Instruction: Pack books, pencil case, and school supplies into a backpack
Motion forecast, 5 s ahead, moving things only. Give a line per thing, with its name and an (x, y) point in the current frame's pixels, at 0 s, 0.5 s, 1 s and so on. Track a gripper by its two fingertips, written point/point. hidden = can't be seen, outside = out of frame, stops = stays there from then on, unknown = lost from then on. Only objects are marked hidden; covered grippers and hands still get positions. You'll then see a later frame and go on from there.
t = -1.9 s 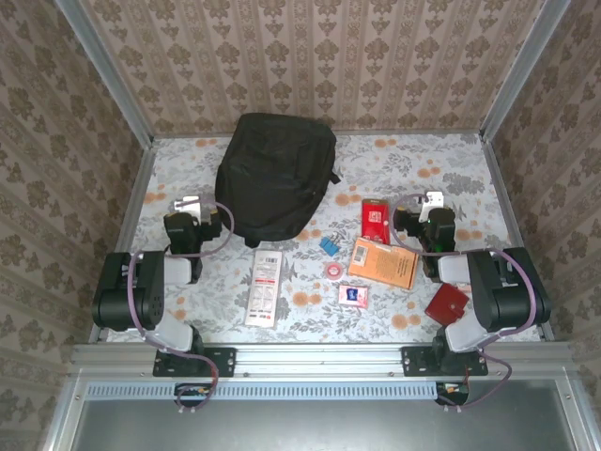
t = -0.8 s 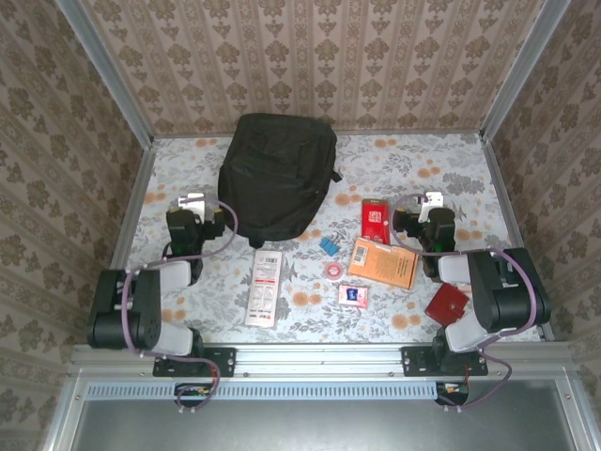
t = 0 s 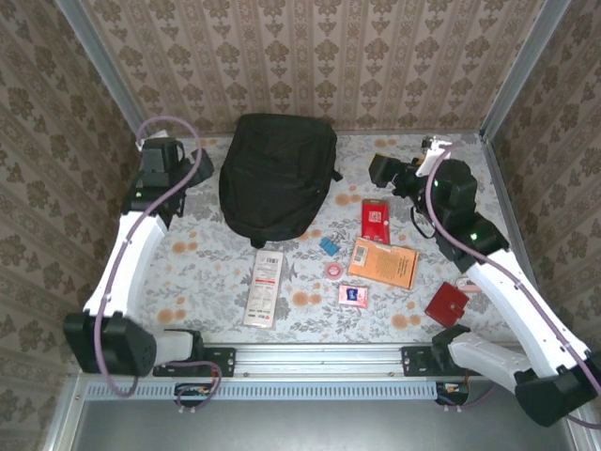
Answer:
black backpack: (278, 177) (278, 177) (277, 179) (278, 181) (282, 181) (280, 179) (275, 185) (272, 196) (269, 203) (267, 202) (264, 201)
robot's left gripper: (150, 184)/(174, 154) (178, 204)/(200, 183) (201, 205)/(204, 201) (206, 218)/(206, 218) (234, 217)/(234, 217) (220, 197)/(220, 197) (198, 232)/(203, 225) (206, 192)/(227, 178) (241, 195)/(259, 182) (242, 201)/(260, 188) (259, 209)/(274, 193)
robot's right gripper: (378, 155)/(413, 159) (334, 191)/(361, 203) (321, 190)/(344, 204) (314, 178)/(335, 193) (324, 171)/(349, 184) (337, 169)/(360, 182) (325, 184)/(348, 196) (313, 185)/(331, 195) (314, 201)/(328, 209) (316, 205)/(318, 207) (309, 199)/(314, 205)

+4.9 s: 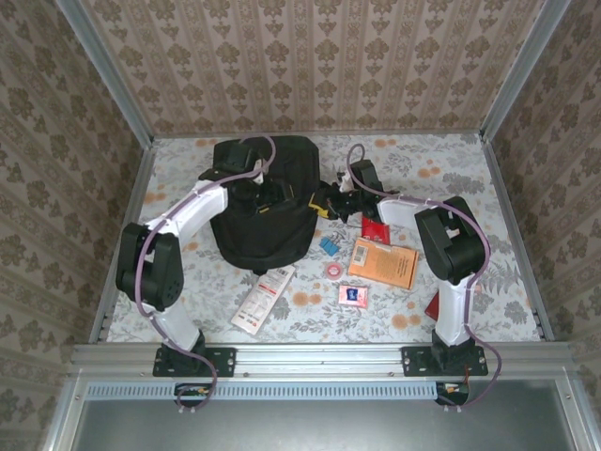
robot's left gripper: (256, 205)/(272, 189) (260, 209)/(275, 193) (267, 211)/(278, 193) (277, 205)/(281, 188) (277, 200)/(283, 184) (284, 200)/(288, 187) (284, 194)/(285, 191) stops
robot's right gripper: (310, 202)/(314, 207) (309, 196)/(312, 199) (308, 192)/(308, 193) (308, 188)/(308, 189) (305, 190)/(306, 191) (305, 190)/(305, 191) (306, 191)/(306, 192) (306, 195)/(313, 209) (306, 177)/(315, 185) (303, 190)/(313, 197) (302, 188)/(303, 189)

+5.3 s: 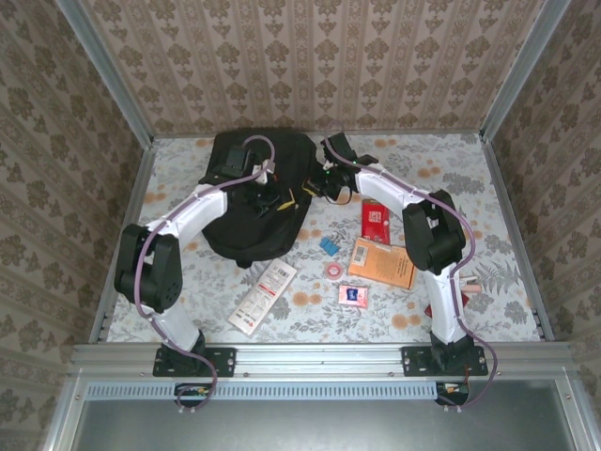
black backpack: (259, 194) (275, 180) (288, 173) (292, 172) (296, 173) (298, 174) (300, 175) (301, 175) (297, 175) (272, 175) (260, 182)
robot's left gripper: (280, 196)/(280, 196) (272, 203)/(272, 203) (258, 208)/(258, 208) (270, 201)/(270, 201) (287, 202)/(287, 201) (291, 203)/(291, 203) (287, 205)/(287, 204) (268, 207)/(268, 207) (244, 207)/(244, 207) (252, 217)/(252, 217) (257, 214)/(257, 214)
robot's right gripper: (309, 186)/(310, 186) (321, 176)/(321, 176) (335, 167)/(336, 168) (331, 169)/(346, 178) (322, 195)/(336, 207) (318, 200)/(328, 210) (327, 207)/(328, 207) (329, 206)/(330, 207) (334, 204)/(335, 205) (319, 189)/(320, 189) (324, 184)/(339, 191)

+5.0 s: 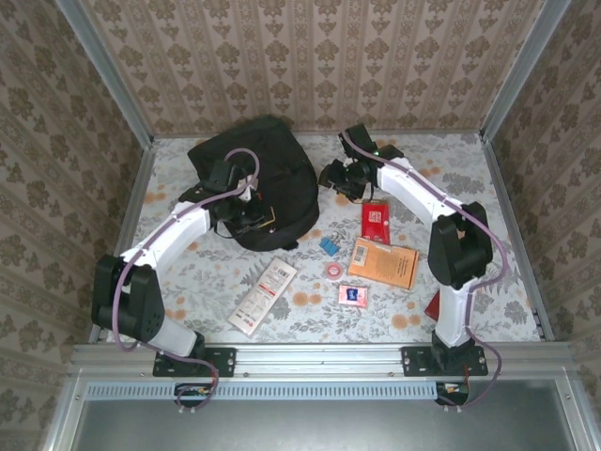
robot's left gripper: (257, 214)/(257, 214) (263, 208)/(263, 208) (262, 210)/(262, 210) (243, 214)/(243, 214) (234, 212)/(234, 212) (223, 209)/(223, 208) (237, 194)/(237, 194) (259, 204)/(259, 204) (255, 207)/(255, 207) stops
robot's right gripper: (324, 183)/(339, 191) (300, 208)/(315, 220) (300, 214)/(300, 215) (303, 213)/(303, 213) (302, 211)/(303, 211) (303, 202)/(304, 202) (303, 196)/(316, 200) (296, 199)/(310, 211) (288, 206)/(299, 218) (285, 220)/(298, 233) (285, 211)/(299, 226)

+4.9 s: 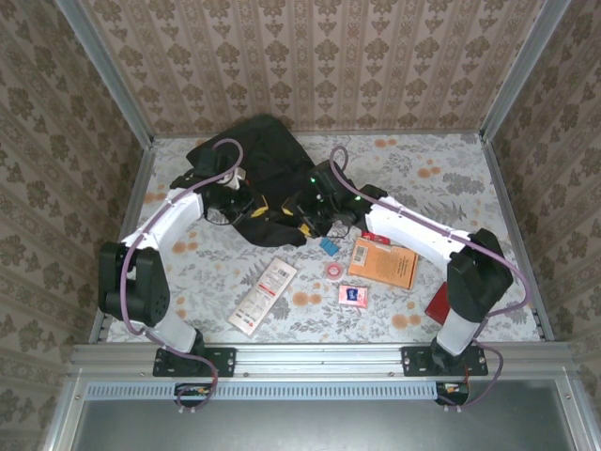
robot's left gripper: (251, 206)/(252, 206) (252, 204)/(252, 204) (252, 205)/(252, 205) (245, 202)/(245, 202) (236, 205)/(236, 205) (223, 201)/(223, 201) (206, 202)/(206, 202) (198, 207)/(206, 197) (213, 183)/(232, 173) (246, 188)/(266, 183) (259, 191)/(280, 188)
robot's right gripper: (287, 210)/(300, 225) (279, 216)/(294, 238) (278, 205)/(286, 220) (284, 208)/(284, 208) (290, 209)/(290, 210) (290, 211)/(290, 211) (294, 217)/(295, 217) (292, 218)/(302, 224) (313, 188)/(335, 197) (319, 189)/(333, 196) (318, 193)/(319, 193)

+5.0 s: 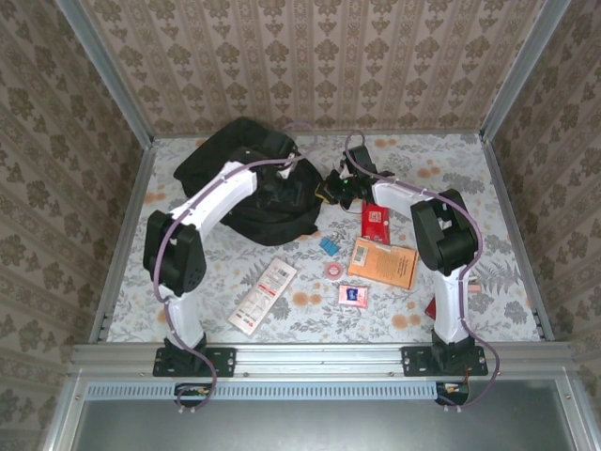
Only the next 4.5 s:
robot's left gripper: (258, 191)/(280, 188) (266, 201)/(290, 200) (264, 206)/(276, 206) (252, 185)/(252, 185) (246, 185)/(246, 185) (244, 183)/(244, 183) (244, 185)/(246, 184) (252, 171)/(277, 166) (260, 180)/(273, 179) (257, 169)/(258, 169)
robot's right gripper: (318, 193)/(319, 193) (314, 193)/(315, 193) (314, 192)/(314, 193) (315, 191)/(316, 192) (315, 173)/(326, 184) (290, 155)/(301, 171) (298, 167)/(299, 168) (295, 164)/(295, 165) (294, 163)/(294, 163) (292, 152)/(299, 167)

